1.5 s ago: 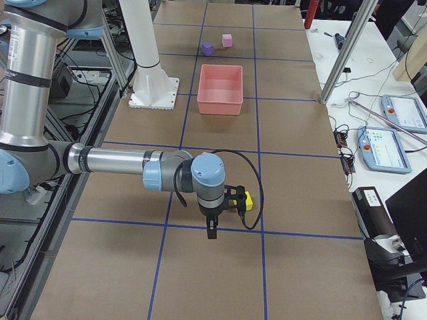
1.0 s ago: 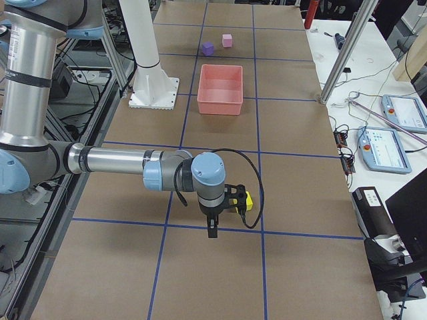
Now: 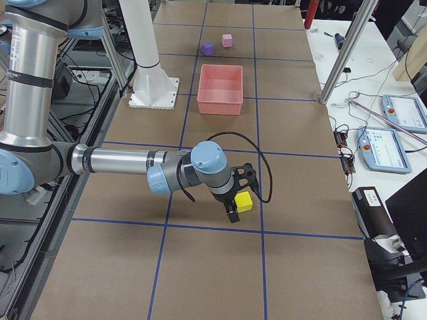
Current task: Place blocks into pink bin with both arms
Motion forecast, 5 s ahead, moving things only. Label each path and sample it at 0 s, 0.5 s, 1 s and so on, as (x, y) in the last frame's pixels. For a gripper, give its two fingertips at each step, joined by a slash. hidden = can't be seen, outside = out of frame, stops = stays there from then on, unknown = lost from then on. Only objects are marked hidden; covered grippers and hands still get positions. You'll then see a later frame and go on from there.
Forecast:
pink block: (227, 41) (227, 41) (227, 41) (227, 41) (227, 41) (227, 40) (229, 39) (228, 42) (218, 64) (209, 89) (208, 91)
robot's left gripper: outside (245, 6)/(243, 10) (237, 26)/(237, 30) (231, 38)/(231, 43) (227, 41)/(227, 47) (227, 43)/(227, 47) (228, 39)/(228, 43) (229, 44)/(229, 48) (215, 59)/(215, 63) (215, 62)/(214, 69) (230, 49)/(226, 57)
robot's right gripper: (230, 195)/(236, 218) (230, 192)/(237, 215) (230, 192)/(237, 215) (230, 193)/(236, 216) (229, 193)/(236, 216) (229, 194)/(236, 217) (229, 192)/(235, 215) (233, 181)/(236, 204) (234, 169)/(235, 191) (232, 155)/(229, 175) (224, 148)/(218, 166)

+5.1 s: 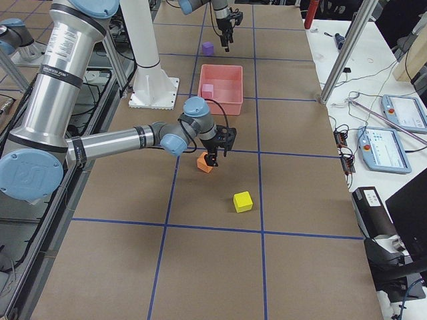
orange block: (206, 162) (206, 162) (206, 162) (206, 163) (206, 160) (209, 151) (215, 131) (223, 106) (228, 92) (228, 96) (228, 97)
robot's left gripper: (231, 47)/(228, 55) (236, 42)/(232, 50) (236, 42)/(232, 50) (236, 42)/(232, 50) (237, 42)/(232, 50) (247, 26)/(241, 34) (243, 19)/(236, 26) (235, 19)/(229, 25) (229, 28)/(223, 32) (222, 38)/(216, 42) (219, 44)/(211, 49)
robot's right gripper: (223, 148)/(217, 165) (215, 149)/(208, 164) (211, 150)/(204, 164) (210, 156)/(202, 170) (209, 160)/(203, 173) (211, 151)/(207, 161) (220, 132)/(217, 142) (230, 103)/(227, 111) (231, 82)/(228, 89) (232, 74)/(229, 85) (241, 75)/(240, 86)

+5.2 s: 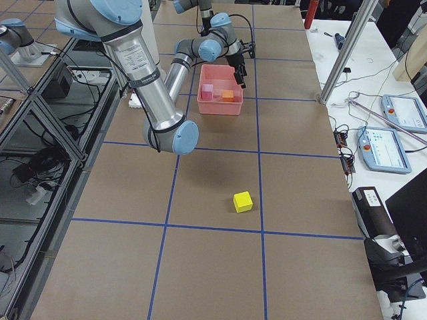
purple block: hidden hidden hidden hidden hidden hidden (208, 49) (214, 53) (221, 57) (225, 63) (222, 73)
robot's left gripper: (218, 45)/(209, 50) (215, 45)/(205, 49) (212, 47)/(202, 50) (212, 47)/(202, 51) (213, 49)/(203, 53) (212, 52)/(203, 56) (210, 52)/(204, 55) (220, 53)/(214, 55) (226, 56)/(221, 60) (229, 59)/(224, 64) (229, 59)/(224, 64)
robot's right gripper: (245, 77)/(244, 88) (248, 82)/(248, 93) (248, 84)/(248, 96) (248, 85)/(248, 96) (248, 86)/(248, 97) (248, 86)/(249, 98) (254, 92)/(258, 104) (263, 112)/(269, 125) (264, 141)/(273, 156) (259, 158)/(269, 174) (252, 178)/(262, 195)

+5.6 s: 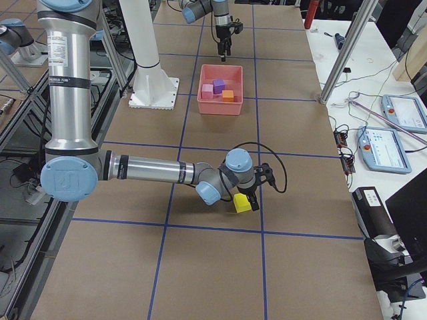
yellow block: (243, 201) (243, 199) (244, 196) (244, 193) (252, 159) (253, 125) (246, 94) (235, 92) (223, 96) (215, 100) (216, 104)
robot's left gripper: (229, 58)/(224, 64) (229, 59)/(224, 64) (229, 59)/(224, 64) (234, 53)/(228, 59) (247, 34)/(239, 40) (252, 18)/(244, 24) (252, 6)/(247, 13) (251, 5)/(246, 11) (250, 5)/(246, 12) (249, 6)/(244, 12) (243, 3)/(239, 9)
robot's right gripper: (248, 188)/(255, 206) (242, 189)/(249, 207) (239, 191)/(245, 208) (244, 187)/(248, 197) (255, 156)/(258, 167) (255, 116)/(255, 126) (246, 87)/(244, 96) (229, 79)/(226, 87) (214, 79)/(210, 89) (221, 76)/(218, 87) (239, 84)/(239, 96)

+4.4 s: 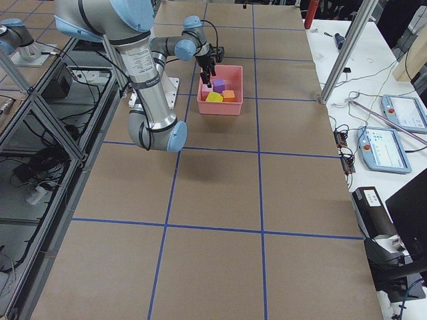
robot's left gripper: (250, 6)/(245, 12) (245, 4)/(241, 11) outside/(234, 3) outside outside outside stops
robot's right gripper: (216, 76)/(213, 87) (234, 79)/(233, 91) (252, 101)/(256, 113) (260, 134)/(268, 149) (251, 166)/(258, 185) (233, 194)/(239, 215) (217, 209)/(220, 232) stops

